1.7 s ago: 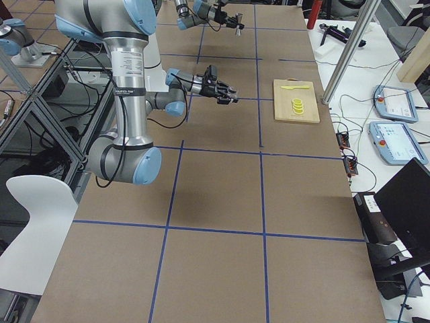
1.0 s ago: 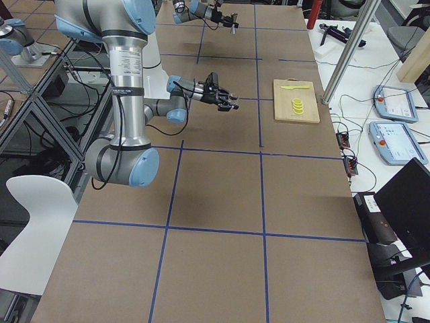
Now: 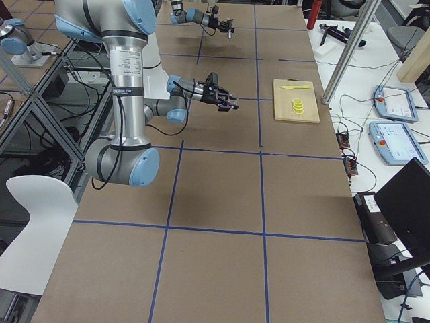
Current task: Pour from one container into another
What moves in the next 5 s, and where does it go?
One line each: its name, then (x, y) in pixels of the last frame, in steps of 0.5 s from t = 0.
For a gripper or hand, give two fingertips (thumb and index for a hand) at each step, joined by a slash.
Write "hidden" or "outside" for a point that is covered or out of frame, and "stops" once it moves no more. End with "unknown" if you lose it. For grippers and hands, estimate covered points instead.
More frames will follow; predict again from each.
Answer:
steel jigger: (230, 28) (229, 31) (227, 33) (226, 34) stops
small clear glass cup: (232, 100) (232, 100) (232, 98) (232, 97) (232, 96) (232, 95) (232, 95) stops
robot's left gripper: (233, 34)/(233, 35) (232, 37)/(232, 38) (230, 40)/(230, 41) (230, 41)/(229, 42) (229, 41)/(229, 42) (229, 41)/(229, 43) (229, 42)/(229, 43) (229, 41)/(228, 43) (229, 41)/(228, 44) (227, 40)/(225, 46) (225, 40)/(223, 45)
robot's right gripper: (237, 101)/(238, 108) (237, 101)/(238, 107) (237, 99)/(238, 106) (237, 98)/(238, 105) (237, 96)/(238, 104) (237, 96)/(238, 103) (236, 95)/(238, 102) (237, 94)/(238, 102) stops

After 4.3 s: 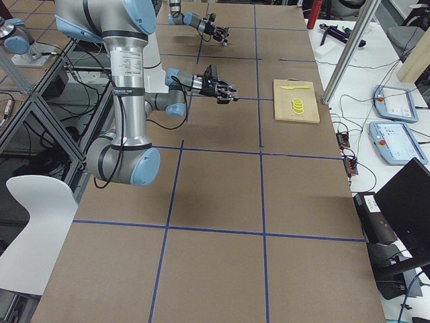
small clear glass cup: (232, 92) (232, 92) (232, 91) (232, 91) (232, 90) (232, 90) (232, 91) (232, 92) (232, 96) (232, 101) (228, 112)
human hand (bare wrist) on the left: outside outside (24, 194)/(30, 199) (28, 190)/(34, 195) (36, 181)/(42, 186) (42, 175)/(49, 179) (46, 174)/(54, 178) (49, 178)/(57, 180) stops
robot's left gripper: (228, 40)/(227, 45) (226, 40)/(224, 46) (224, 39)/(222, 44) (221, 37)/(218, 42) (218, 36)/(214, 41) (219, 30)/(216, 34) (219, 28)/(218, 31) (226, 24)/(225, 30) (238, 18)/(236, 25) (248, 18)/(245, 25) (252, 18)/(248, 25)
robot's right gripper: (237, 93)/(238, 100) (237, 91)/(238, 99) (236, 91)/(238, 98) (236, 91)/(237, 99) (236, 91)/(237, 98) (236, 90)/(237, 98) (236, 91)/(237, 99) (236, 93)/(237, 100) (236, 95)/(237, 102) (237, 101)/(238, 108) (236, 112)/(237, 119)

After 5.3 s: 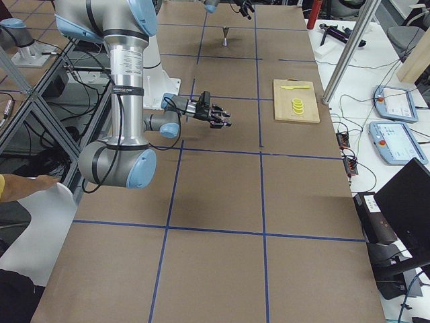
small clear glass cup: (226, 118) (222, 129) (218, 141) (218, 145) (218, 148) (217, 149) (216, 150) (214, 150) stops
human hand (bare wrist) on the left: (52, 179)/(60, 180) (52, 179)/(60, 180) (52, 179)/(60, 180) (50, 169)/(58, 171) (47, 156)/(55, 159) (51, 138)/(58, 143) (67, 111)/(75, 116) (84, 83)/(92, 89) outside outside outside
robot's right gripper: (231, 118)/(231, 125) (225, 131)/(224, 138) (223, 140)/(222, 147) (223, 148)/(222, 155) (222, 149)/(222, 156) (223, 148)/(222, 156) (220, 144)/(220, 158) (220, 143)/(219, 157) (215, 140)/(215, 154) (202, 136)/(203, 151) (197, 143)/(199, 159)

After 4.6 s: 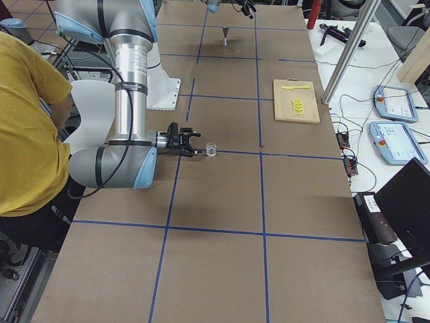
robot's left gripper: (254, 17)/(251, 23) (254, 17)/(251, 23) (254, 17)/(251, 23) (254, 17)/(251, 24) (252, 19)/(249, 25) (253, 9)/(250, 15) (249, 3)/(246, 8) (240, 2)/(238, 7) (239, 2)/(237, 8) outside/(237, 4) outside/(236, 1)
robot's right gripper: (201, 137)/(202, 151) (198, 144)/(199, 161) (206, 149)/(207, 167) (226, 155)/(227, 173) (250, 161)/(253, 178) (258, 179)/(265, 197) (242, 200)/(251, 221) (231, 199)/(238, 221) (218, 191)/(225, 212) (215, 198)/(219, 220) (220, 198)/(223, 219)

